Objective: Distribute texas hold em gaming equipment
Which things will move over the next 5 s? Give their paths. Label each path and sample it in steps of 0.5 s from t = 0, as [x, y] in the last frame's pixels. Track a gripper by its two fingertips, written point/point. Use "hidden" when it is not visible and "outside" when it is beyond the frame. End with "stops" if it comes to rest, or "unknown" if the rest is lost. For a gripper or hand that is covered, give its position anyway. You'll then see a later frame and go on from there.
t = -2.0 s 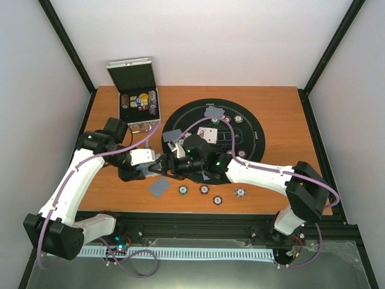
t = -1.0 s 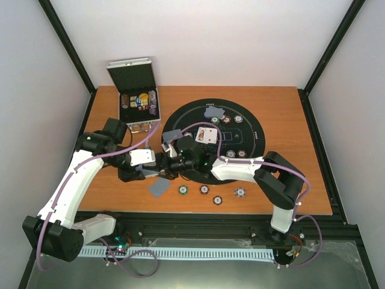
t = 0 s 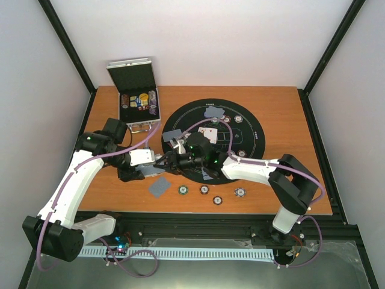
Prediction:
black-suit playing card: [154, 167] [162, 161] [176, 150] hidden hidden hidden [215, 138] stops
robot's right gripper: [154, 165]/[158, 167] [159, 164]/[159, 164] [176, 149]/[176, 149] [214, 128]/[215, 128] [214, 135]/[216, 133] [211, 146]/[222, 135] [211, 133]/[228, 131] [173, 163]/[185, 166] [151, 169]/[161, 174] [143, 170]/[151, 175] [151, 168]/[158, 173]

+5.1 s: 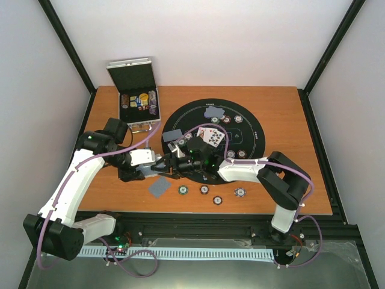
blue-backed playing card: [152, 168] [155, 166] [173, 152] [198, 139] [225, 136] stops
blue-backed playing card: hidden [146, 169] [146, 169] [146, 169] [146, 169] [146, 169] [146, 169] [146, 169] [149, 168] [152, 167] [155, 166]
robot's right gripper: [152, 168]/[158, 172] [155, 167]/[159, 169] [160, 163]/[160, 163] [204, 135]/[204, 135] [225, 135]/[225, 135] [226, 135]/[234, 141] [200, 141]/[212, 146] [160, 168]/[169, 172] [143, 169]/[152, 174] [151, 167]/[157, 172] [156, 166]/[160, 169]

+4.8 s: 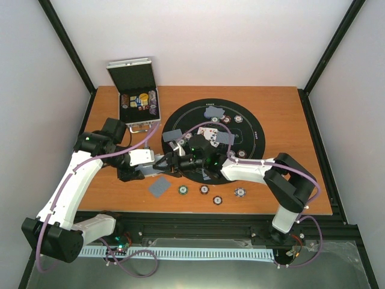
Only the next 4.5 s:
blue-backed card deck: [146, 170] [146, 171] [146, 171] [149, 168] [142, 166] [138, 169] [140, 173] stops
blue-backed playing card: [154, 166] [158, 165] [182, 147] [230, 125] [228, 135] stops
robot's left gripper: [141, 164]/[143, 178] [141, 167]/[143, 180] [142, 166]/[144, 180] [145, 164]/[147, 176] [140, 161]/[144, 171] [133, 169]/[137, 179] [132, 168]/[139, 185] [132, 138]/[147, 153] [130, 139]/[150, 145] [116, 140]/[138, 140]
robot's right gripper: [154, 166]/[159, 170] [159, 166]/[160, 167] [185, 145]/[186, 145] [232, 126]/[232, 126] [232, 134]/[238, 138] [234, 124]/[247, 133] [242, 124]/[259, 134] [268, 124]/[290, 134] [278, 133]/[300, 143] [271, 137]/[293, 143]

